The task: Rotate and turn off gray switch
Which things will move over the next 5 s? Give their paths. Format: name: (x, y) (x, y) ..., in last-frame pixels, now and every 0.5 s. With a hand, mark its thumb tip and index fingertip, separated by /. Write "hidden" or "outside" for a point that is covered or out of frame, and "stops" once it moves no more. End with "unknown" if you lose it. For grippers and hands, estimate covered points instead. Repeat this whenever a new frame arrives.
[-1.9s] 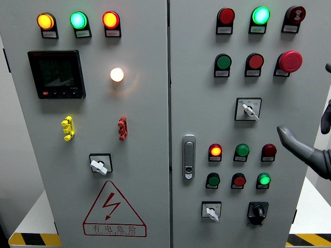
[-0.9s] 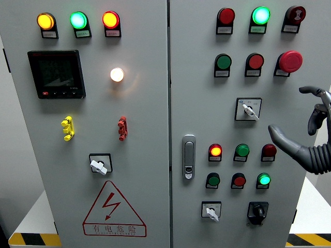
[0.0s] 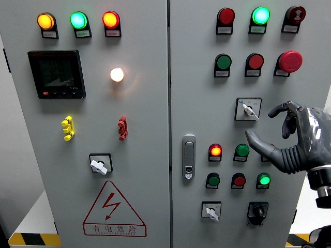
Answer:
gray robot hand: (247, 132)/(269, 116) (242, 128)/(264, 113) (239, 127)/(261, 112) (238, 125)/(260, 113) (238, 126)/(261, 116) (238, 125)/(261, 117) (237, 123)/(260, 116) (239, 120)/(260, 117) (242, 119)/(262, 119) stops

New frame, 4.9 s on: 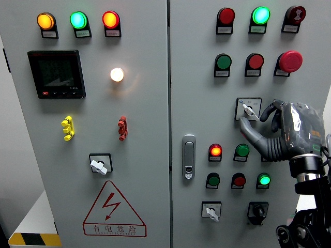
gray robot hand: (242, 119)/(262, 120) (238, 122)/(263, 122) (236, 121)/(262, 120) (237, 117)/(260, 118) (240, 113)/(260, 117) (241, 112)/(259, 117) (241, 112)/(259, 117) stops

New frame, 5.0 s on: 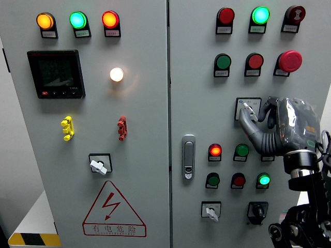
gray robot hand: (242, 110)/(260, 120) (242, 109)/(258, 117) (243, 109)/(258, 117) (244, 108)/(260, 119) (246, 107)/(261, 118) (246, 107)/(261, 118) (244, 108)/(257, 120) (246, 109)/(256, 122) (250, 115)/(260, 123) (257, 131)/(269, 129) (259, 147)/(275, 131)

